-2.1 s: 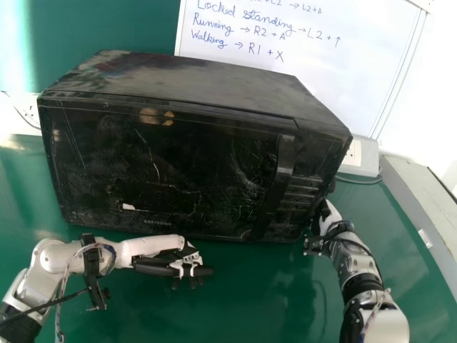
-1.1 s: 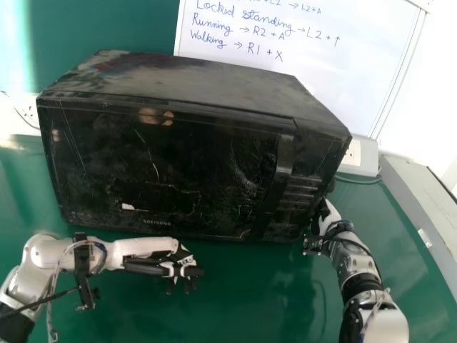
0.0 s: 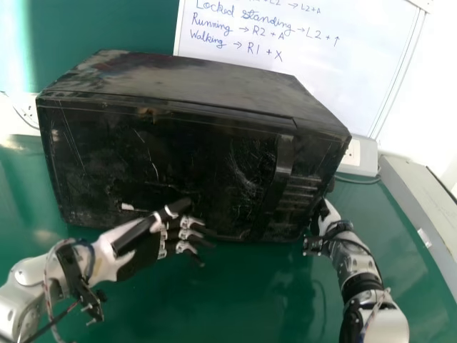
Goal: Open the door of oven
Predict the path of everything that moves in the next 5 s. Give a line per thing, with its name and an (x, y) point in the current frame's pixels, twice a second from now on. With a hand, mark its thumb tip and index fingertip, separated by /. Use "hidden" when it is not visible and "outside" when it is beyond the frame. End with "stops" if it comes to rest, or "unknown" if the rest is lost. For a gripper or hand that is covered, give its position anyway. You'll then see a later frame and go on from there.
left robot hand: (190, 202)/(216, 234) (176, 189)/(217, 207) (169, 181)/(217, 192) (170, 180)/(218, 186) (186, 192)/(221, 195) (204, 202)/(228, 204) (214, 187)/(235, 196) (224, 185)/(246, 198) (237, 186)/(252, 199) (244, 187)/(251, 203) (252, 188)/(255, 202)

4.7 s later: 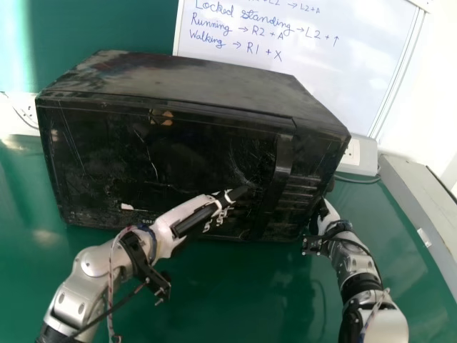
left robot hand: (248, 188)/(252, 202) (255, 189)/(258, 203) (261, 189)/(264, 203) (262, 186)/(272, 202) (267, 186)/(276, 203) (274, 187)/(281, 205) (281, 187)/(286, 207) (283, 182)/(288, 205) (279, 177)/(288, 205) (277, 176)/(287, 206) (276, 177)/(285, 208)

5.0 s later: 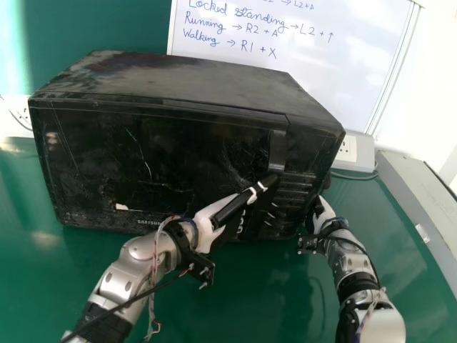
black microwave oven door: (159, 171) (158, 174) (157, 177) (156, 179) (155, 183) (154, 186) (151, 191) (147, 196) (144, 201) (139, 205) (134, 209)
left robot hand: (276, 177)/(285, 208) (277, 184)/(286, 221) (273, 190)/(284, 228) (270, 196)/(283, 237) (269, 206)/(282, 249) (267, 214)/(281, 257) (253, 215)/(276, 266) (236, 214)/(269, 275) (218, 214)/(262, 284) (198, 220)/(247, 295) (178, 227)/(232, 306)

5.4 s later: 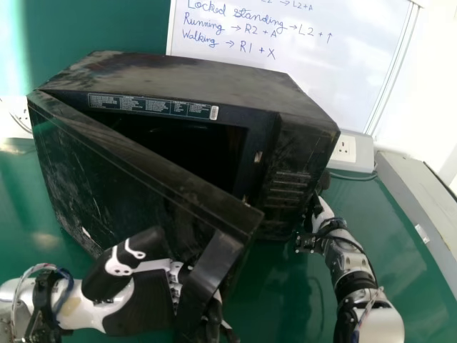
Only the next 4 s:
black microwave oven door: (131, 212) (119, 218) (108, 224) (95, 228) (78, 232) (61, 231) (44, 229) (29, 229) (18, 229)
left robot hand: (161, 232)/(221, 314) (126, 272)/(194, 325) (91, 312)/(168, 336) (70, 336)/(152, 342) outside outside outside outside outside

